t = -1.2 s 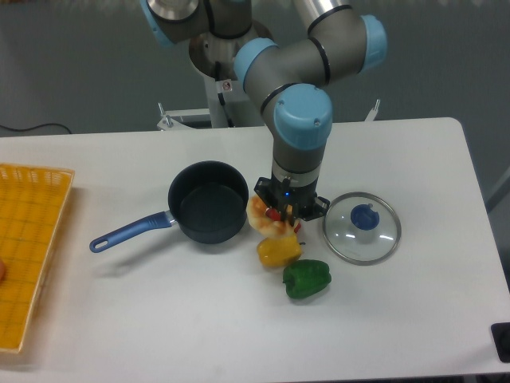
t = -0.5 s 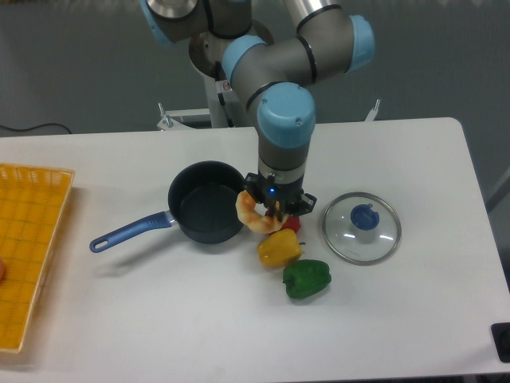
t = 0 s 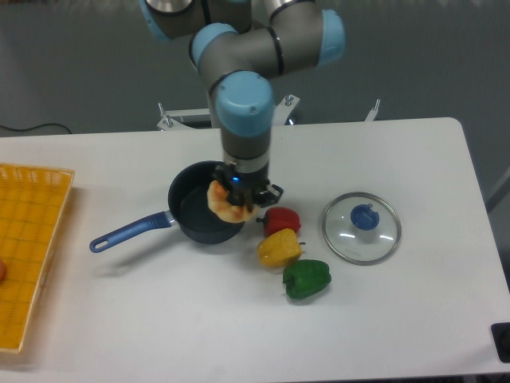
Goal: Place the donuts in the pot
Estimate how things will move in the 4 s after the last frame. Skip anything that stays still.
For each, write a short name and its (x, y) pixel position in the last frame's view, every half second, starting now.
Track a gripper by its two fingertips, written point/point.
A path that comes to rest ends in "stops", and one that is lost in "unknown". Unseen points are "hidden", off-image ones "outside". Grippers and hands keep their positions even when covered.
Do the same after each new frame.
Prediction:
glazed donut: (230, 202) (198, 199) (196, 195) (206, 204) (216, 213) stops
gripper: (258, 207)/(247, 202) (216, 207)/(205, 202) (214, 203)/(204, 198) (225, 201)/(215, 195) (232, 206)/(220, 200) (241, 212)/(213, 195) (255, 218)/(218, 199) (286, 223)/(246, 204) (306, 219)/(270, 193)

